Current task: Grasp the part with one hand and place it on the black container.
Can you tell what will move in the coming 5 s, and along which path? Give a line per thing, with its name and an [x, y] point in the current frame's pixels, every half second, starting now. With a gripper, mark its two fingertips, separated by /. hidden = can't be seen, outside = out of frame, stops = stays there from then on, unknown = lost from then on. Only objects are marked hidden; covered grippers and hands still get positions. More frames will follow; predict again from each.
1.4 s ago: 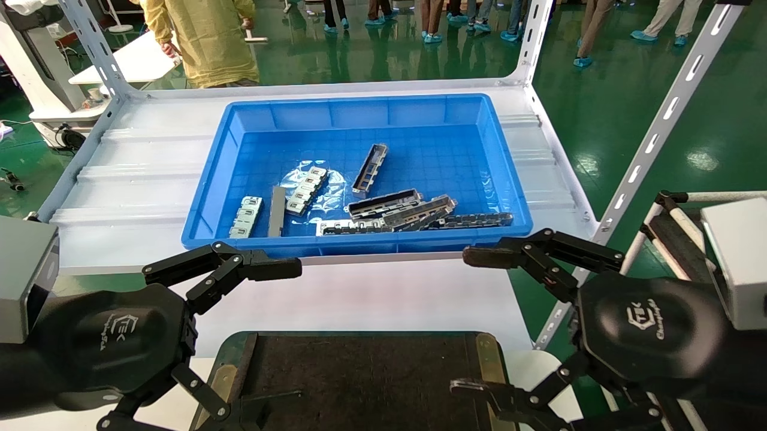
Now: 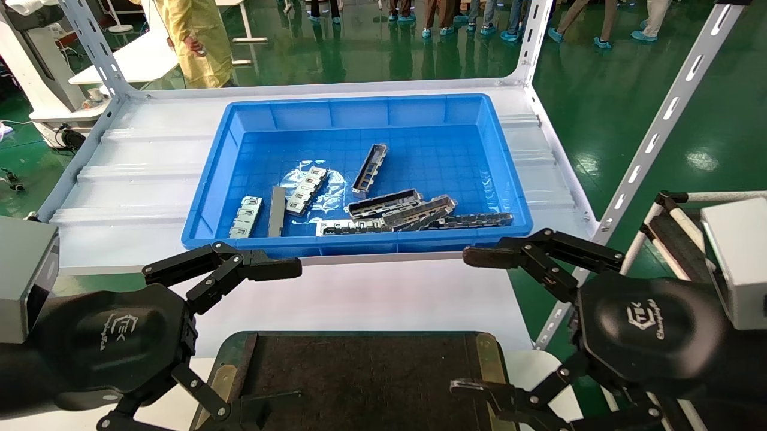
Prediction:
long metal channel part: [370, 168] [370, 168] [370, 168] [370, 168] [370, 168] [370, 168] [372, 168] [374, 169] [378, 163] [392, 122] [431, 142]
robot's left gripper: [293, 378]/[291, 276] [308, 338]/[298, 249] [345, 254]/[320, 195] [368, 196]/[336, 160] [378, 181]/[344, 154] [377, 184]/[344, 161] [376, 188]/[347, 169] [372, 187]/[356, 177] [371, 176]/[362, 170] [383, 143]/[375, 136] [407, 168]/[399, 159]
robot's right gripper: [502, 376]/[503, 273] [502, 376]/[503, 273] [502, 376]/[503, 273] [502, 376]/[503, 273] [502, 376]/[503, 273] [501, 375]/[503, 273] [495, 365]/[497, 279] [484, 341]/[486, 295] [481, 324]/[482, 310] stops

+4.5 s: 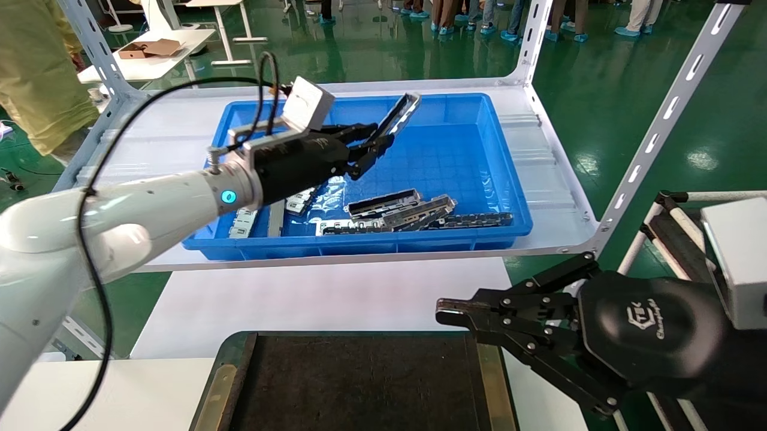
long metal channel part: [392, 122] [431, 142] [460, 241] [448, 350] [422, 365] [399, 365] [389, 362] stops
robot's left gripper: [383, 143]/[375, 136] [407, 168]/[399, 159] [426, 265]/[419, 251] [428, 362]/[421, 348] [410, 399]/[402, 389] [393, 386]/[383, 381] [386, 382]/[377, 379] [385, 382]/[375, 380] [386, 384]/[375, 382] [393, 382]/[373, 378] [402, 374]/[369, 363]
robot's right gripper: [481, 319]/[481, 314] [481, 319]/[481, 314] [481, 319]/[481, 314] [481, 319]/[481, 314] [481, 319]/[481, 314] [481, 319]/[481, 314] [481, 319]/[481, 314] [481, 319]/[481, 314] [481, 320]/[481, 313] [482, 332]/[484, 303] [490, 356]/[492, 285]

